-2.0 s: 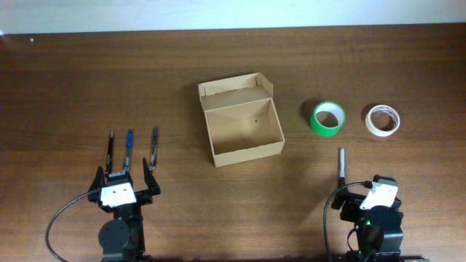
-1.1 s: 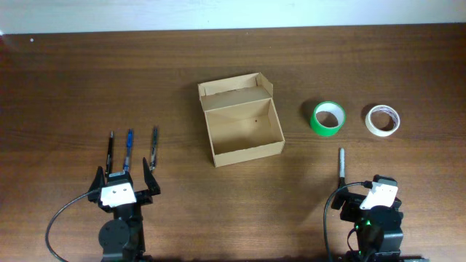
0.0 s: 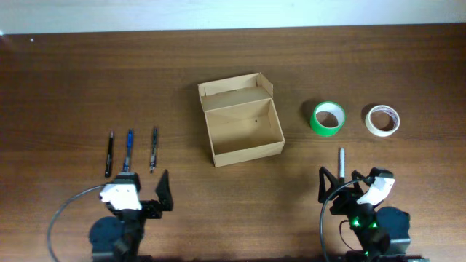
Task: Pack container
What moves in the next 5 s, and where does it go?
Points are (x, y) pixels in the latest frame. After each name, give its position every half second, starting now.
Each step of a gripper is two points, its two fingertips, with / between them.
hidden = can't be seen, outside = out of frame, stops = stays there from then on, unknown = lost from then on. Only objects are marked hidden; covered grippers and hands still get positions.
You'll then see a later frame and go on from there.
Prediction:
green tape roll: (328, 119) (328, 119) (328, 119) (328, 119) (329, 119) (313, 110) (271, 87) (235, 99) (226, 121) (228, 128) (228, 130)
robot's left gripper: (126, 172)/(164, 171) (97, 126)/(141, 122) (100, 116)/(137, 110) (110, 127)/(145, 121) stops
robot's right gripper: (324, 169)/(353, 172) (342, 108)/(384, 110) (341, 90)/(376, 104) (334, 104)/(356, 121) (334, 125)/(348, 136) (344, 130)/(345, 130) (314, 56)/(314, 56) (235, 103)/(235, 103) (242, 112)/(242, 111) (241, 120)/(242, 120) (237, 125)/(244, 120)

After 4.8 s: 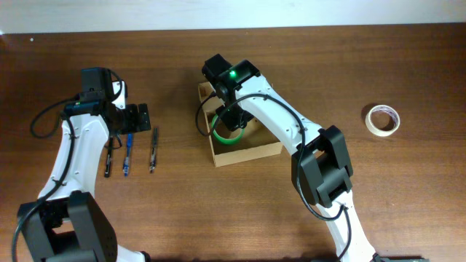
white tape roll: (382, 120) (382, 120) (382, 120) (382, 120) (382, 120) (379, 121) (382, 99) (309, 94) (249, 109) (234, 123) (229, 128)
robot's right gripper: (240, 122)/(241, 121) (245, 118)/(254, 112) (441, 53)/outside (418, 102)/(432, 114) (393, 115)/(405, 125) (384, 130)/(392, 137) (386, 129)/(387, 130) (334, 65)/(335, 65) (247, 107)/(247, 107) (241, 118)/(241, 117) (236, 121)/(241, 116)

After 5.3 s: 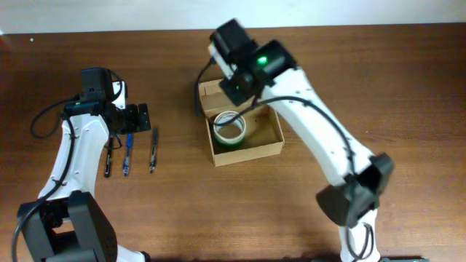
white marker with black cap: hidden (341, 171) (341, 171) (341, 171) (341, 171) (350, 130) (356, 97) hidden hidden hidden hidden
robot's right gripper: (237, 93)/(244, 86) (417, 81)/(437, 88) (359, 149)/(374, 153) (341, 163)/(356, 167) (334, 163)/(348, 167) (342, 164)/(342, 164) (327, 79)/(328, 79) (234, 128)/(234, 128) (237, 123)/(237, 122) (238, 140)/(238, 140) (244, 151)/(243, 148)

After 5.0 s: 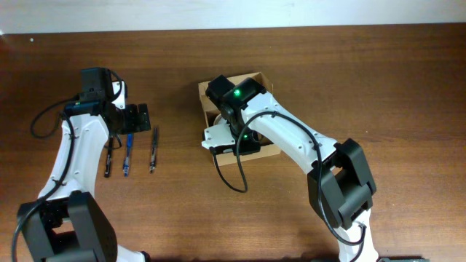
black pen: (109, 154) (109, 154) (109, 154) (109, 154) (109, 154) (109, 154) (109, 154) (110, 153) (143, 123) (210, 85) (236, 131)
robot's left gripper: (110, 127)/(145, 121) (110, 127)/(145, 121) (109, 120)/(144, 114) (97, 112)/(136, 110) (56, 129)/(91, 124) (93, 153)/(118, 150) (99, 151)/(118, 150) (107, 151)/(115, 151) (118, 102)/(118, 102) (245, 93)/(245, 93) (249, 138)/(249, 138)
robot's right gripper: (243, 150)/(243, 149) (239, 147)/(238, 135) (295, 62)/(312, 52) (401, 89)/(432, 107) (395, 105)/(427, 125) stops

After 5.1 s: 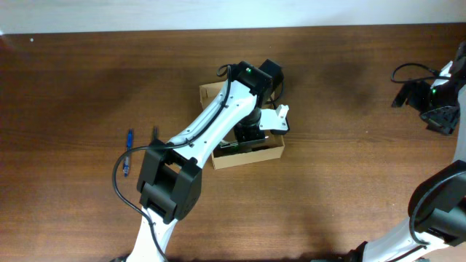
blue pen: (128, 152) (128, 152) (128, 152) (128, 152) (128, 152) (128, 152) (128, 152) (129, 153) (186, 136) (253, 117) (245, 140)
robot's left gripper: (248, 142)/(248, 142) (248, 144)/(248, 146) (233, 131)/(238, 143) (95, 107)/(121, 108) (123, 146)/(144, 146) (119, 146)/(138, 146) (120, 148)/(137, 148) (130, 149)/(131, 149) (143, 77)/(144, 77) (255, 121)/(255, 121) (250, 140)/(250, 141)

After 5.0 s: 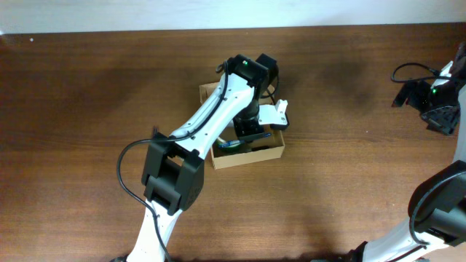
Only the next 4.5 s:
grey pen: (154, 149) (154, 149) (154, 149) (154, 149) (154, 149) (153, 149) (147, 126) (178, 100) (241, 125) (248, 142)
robot's left gripper: (250, 140)/(250, 141) (253, 144)/(254, 149) (237, 121)/(243, 134) (128, 121)/(146, 125) (144, 144)/(159, 146) (148, 145)/(161, 146) (154, 147)/(154, 147) (179, 70)/(179, 70) (258, 135)/(258, 135) (256, 139)/(256, 139)

